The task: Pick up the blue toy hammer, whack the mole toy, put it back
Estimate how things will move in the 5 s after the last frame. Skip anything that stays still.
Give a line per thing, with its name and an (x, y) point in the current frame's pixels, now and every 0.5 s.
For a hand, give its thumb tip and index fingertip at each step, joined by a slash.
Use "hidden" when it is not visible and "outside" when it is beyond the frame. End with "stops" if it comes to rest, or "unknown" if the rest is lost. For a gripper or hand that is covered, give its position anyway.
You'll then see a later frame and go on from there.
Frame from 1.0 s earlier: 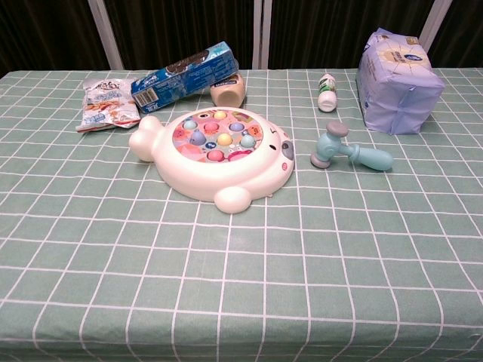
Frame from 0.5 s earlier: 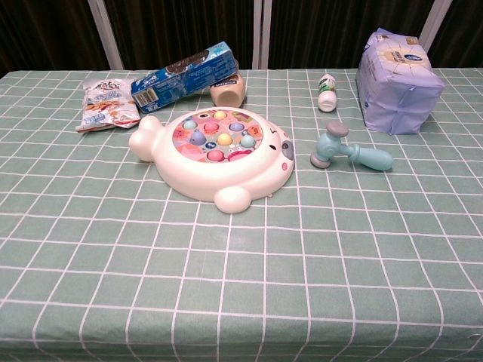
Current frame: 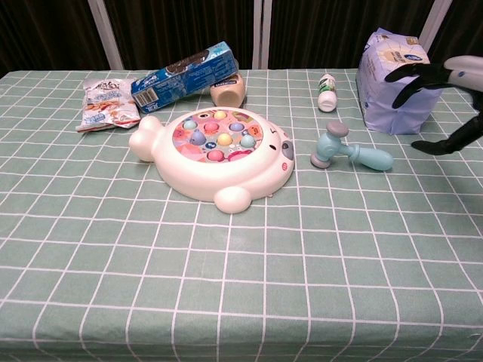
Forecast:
blue toy hammer: (350, 150) (350, 150) (350, 150) (350, 150) (350, 148) (356, 122) (280, 110) (270, 109) (261, 107) (269, 98) (269, 100)
right robot hand: (412, 144)/(386, 79) (351, 157)/(339, 125) (343, 158)/(338, 127) (343, 155)/(339, 129) (340, 154)/(336, 127) (346, 130)/(334, 100) (269, 117)/(257, 87) (260, 115)/(248, 85) (251, 113)/(240, 84) (259, 104)/(250, 76) (259, 106)/(250, 78)

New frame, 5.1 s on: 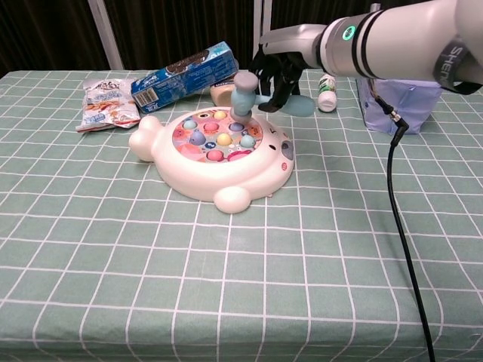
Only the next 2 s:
blue toy hammer: (269, 101) (337, 123) (347, 147) stops
right robot hand: (258, 107)/(249, 78) (328, 129)/(318, 100) (340, 153)/(331, 125) (341, 152)/(330, 124) (346, 157)/(331, 124)

